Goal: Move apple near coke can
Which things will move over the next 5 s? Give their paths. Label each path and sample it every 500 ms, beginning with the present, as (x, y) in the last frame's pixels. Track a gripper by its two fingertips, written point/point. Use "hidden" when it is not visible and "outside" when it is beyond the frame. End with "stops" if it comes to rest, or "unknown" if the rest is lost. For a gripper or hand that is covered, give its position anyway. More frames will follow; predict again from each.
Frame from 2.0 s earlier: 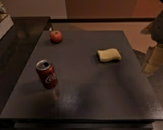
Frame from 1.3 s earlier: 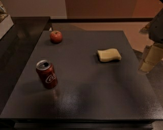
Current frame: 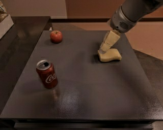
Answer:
robot gripper: (101, 52)/(108, 23) (90, 50)/(99, 24) (79, 47)/(89, 24) (69, 45)/(80, 25) (61, 43)/(71, 26) (55, 44)/(65, 27) (51, 44)/(61, 28) (49, 45)/(58, 30) (48, 45)/(56, 30) (51, 42)/(55, 32) (52, 41)/(55, 33)

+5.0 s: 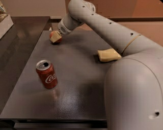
red apple: (56, 37) (59, 36) (62, 36) (68, 40) (71, 45) (72, 50) (73, 55) (72, 57) (70, 59) (69, 63) (67, 67)
robot gripper: (52, 41)/(55, 33) (55, 41)/(58, 32) (60, 42)/(61, 31) (66, 47)/(67, 35) (70, 52)/(69, 40) (72, 58)/(70, 45) (74, 63)/(71, 49) (73, 65)/(70, 51) (72, 67)/(68, 53) (71, 71)/(66, 56) (70, 75)/(64, 60)

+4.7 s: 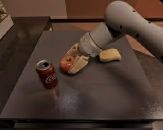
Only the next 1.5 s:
red apple: (68, 64) (67, 68) (66, 70) (65, 71)
robot gripper: (71, 73)/(65, 57) (69, 76)/(63, 61) (68, 78)/(63, 63) (67, 79)/(62, 64)

